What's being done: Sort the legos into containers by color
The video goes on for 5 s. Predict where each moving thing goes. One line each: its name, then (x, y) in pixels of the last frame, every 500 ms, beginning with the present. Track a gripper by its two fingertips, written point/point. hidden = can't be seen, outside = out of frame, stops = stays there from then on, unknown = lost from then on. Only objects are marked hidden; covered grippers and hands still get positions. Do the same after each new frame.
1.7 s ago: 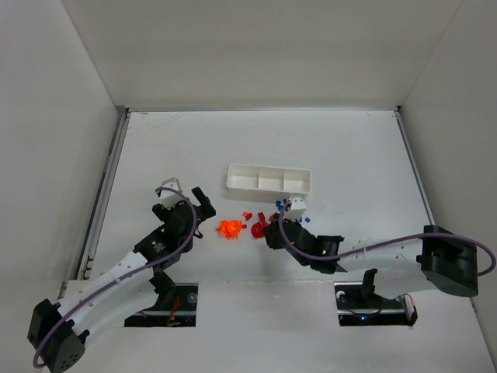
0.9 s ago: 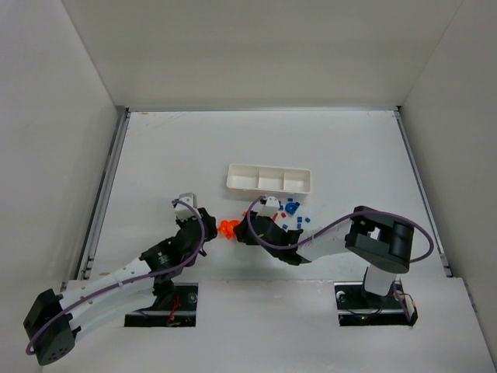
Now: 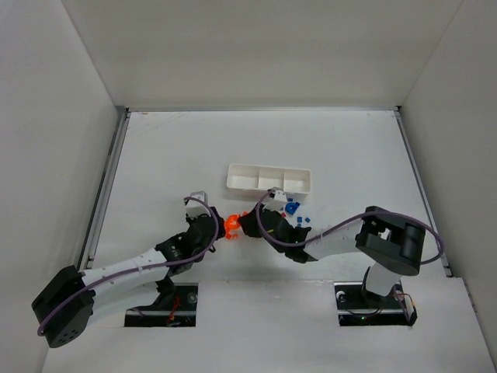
round orange lego: (233, 221) (258, 191) hidden (271, 183) stops
round orange lego: (224, 227) (224, 227) (224, 227) (228, 225) (231, 223) (231, 221) (231, 221) (234, 219) (243, 202) hidden hidden
robot's left gripper: (212, 220)/(221, 218) (212, 221)/(220, 220) (213, 222)/(221, 221) (216, 222)/(220, 222) (218, 220)/(223, 219) (222, 222)/(226, 222) (223, 220)/(226, 219) (226, 219)/(230, 218) (227, 211)/(228, 211) (244, 186)/(245, 185) (260, 176)/(265, 176)
robot's right gripper: (239, 218)/(239, 218) (265, 185)/(265, 185) (278, 173)/(279, 173) (278, 174)/(284, 176) (284, 196)/(292, 197) (278, 203)/(286, 204) (277, 210)/(285, 211) (274, 215)/(282, 215) (271, 219)/(279, 219) (274, 221)/(282, 221) (271, 227)/(279, 227)

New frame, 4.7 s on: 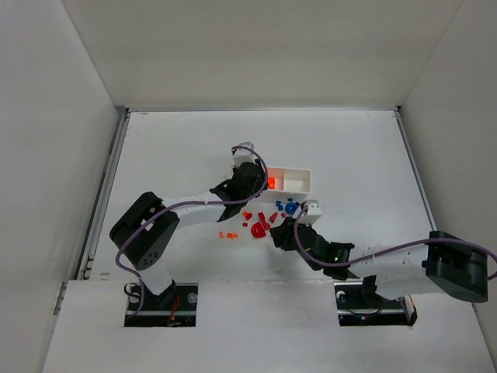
robot's left gripper: (259, 177)/(266, 176) (225, 197)/(233, 196) (204, 220)/(213, 218) (208, 227)/(219, 226) (211, 234)/(223, 233) (213, 233)/(224, 232) (214, 230)/(222, 229) (217, 229)/(220, 228) (243, 195)/(246, 194) (267, 172)/(272, 172) (244, 184)/(252, 184)
robot's right gripper: (270, 229)/(278, 229) (245, 240)/(254, 238) (231, 238)/(241, 235) (235, 231)/(238, 230) (245, 211)/(248, 210) (273, 175)/(277, 175) (263, 179)/(273, 179) (263, 189)/(273, 188) (288, 209)/(291, 209) (295, 213)/(298, 213) (276, 222)/(281, 221)

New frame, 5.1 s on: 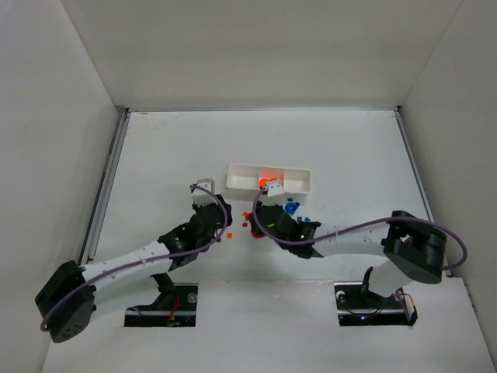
robot's left gripper: (221, 206)/(229, 205) (219, 225)/(228, 224) (220, 231)/(230, 231) (220, 232)/(231, 232) (225, 233)/(234, 234) (228, 233)/(232, 233) (225, 222)/(229, 222) (218, 221)/(222, 221) (211, 217)/(215, 217) stops
robot's right gripper: (249, 216)/(252, 215) (243, 210)/(245, 209) (245, 211)/(248, 210) (252, 218)/(256, 216) (251, 216)/(257, 214) (248, 212)/(255, 210) (242, 216)/(249, 213) (241, 214)/(245, 212) (240, 215)/(246, 211) (242, 216)/(244, 215) (254, 191)/(257, 190)

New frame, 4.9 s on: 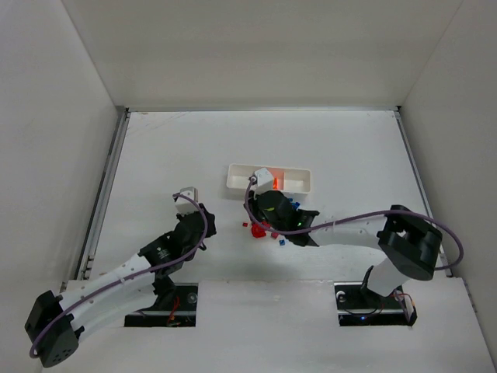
robot's left gripper: (208, 215)/(212, 215) (227, 206)/(231, 205) (254, 186)/(258, 186) (267, 175)/(274, 175) (259, 188)/(263, 189) (239, 221)/(244, 222) (232, 221)/(238, 221) (229, 224)/(236, 224) (227, 222)/(234, 222) stops
robot's right gripper: (246, 203)/(248, 202) (273, 180)/(277, 180) (285, 177)/(290, 177) (298, 202)/(305, 203) (293, 220)/(297, 220) (279, 240)/(288, 239) (256, 228)/(268, 225) (255, 226)/(262, 224) (256, 227)/(262, 226) (261, 228)/(262, 228) (262, 230)/(269, 228)

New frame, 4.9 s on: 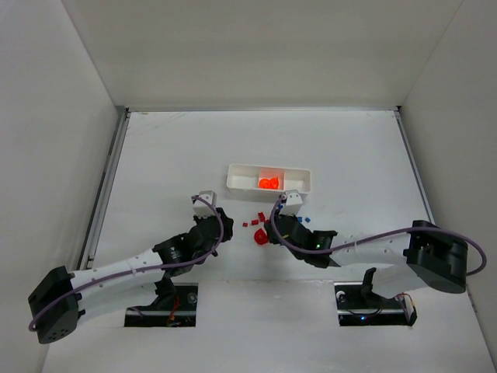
round red lego: (261, 237) (259, 237) (260, 233) (278, 206) (295, 180) (294, 182) stops
robot's left gripper: (224, 219)/(231, 219) (225, 220)/(232, 220) (226, 219)/(233, 219) (244, 225)/(251, 226) (276, 225)/(284, 228) (287, 232)/(297, 237) (294, 230)/(306, 236) (296, 229)/(304, 233) (295, 230)/(303, 234) (294, 233)/(298, 236) (263, 186)/(267, 186)
robot's right gripper: (265, 224)/(266, 224) (258, 236)/(265, 234) (257, 232)/(263, 230) (293, 184)/(299, 185) (296, 177)/(302, 177) (297, 171)/(306, 172) (314, 174)/(322, 176) (318, 173)/(326, 175) stops

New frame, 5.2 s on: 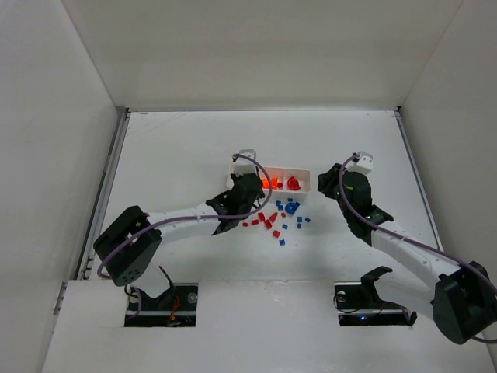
robot's left gripper: (255, 179)/(259, 179) (239, 177)/(245, 176) (233, 176)/(244, 174) (217, 197)/(227, 195) (211, 203)/(222, 201) (213, 203)/(223, 201) (245, 214)/(255, 215) (276, 216)/(286, 219) (281, 241)/(290, 244) (281, 243)/(289, 246) (277, 244)/(286, 246)
robot's right gripper: (320, 175)/(327, 178) (303, 186)/(309, 186) (265, 212)/(272, 210) (243, 230)/(252, 226) (241, 225)/(248, 223) (244, 219)/(247, 219) (280, 181)/(283, 181) (286, 181)/(294, 181) (292, 173)/(301, 174) (294, 177)/(302, 178) (302, 174)/(310, 175)

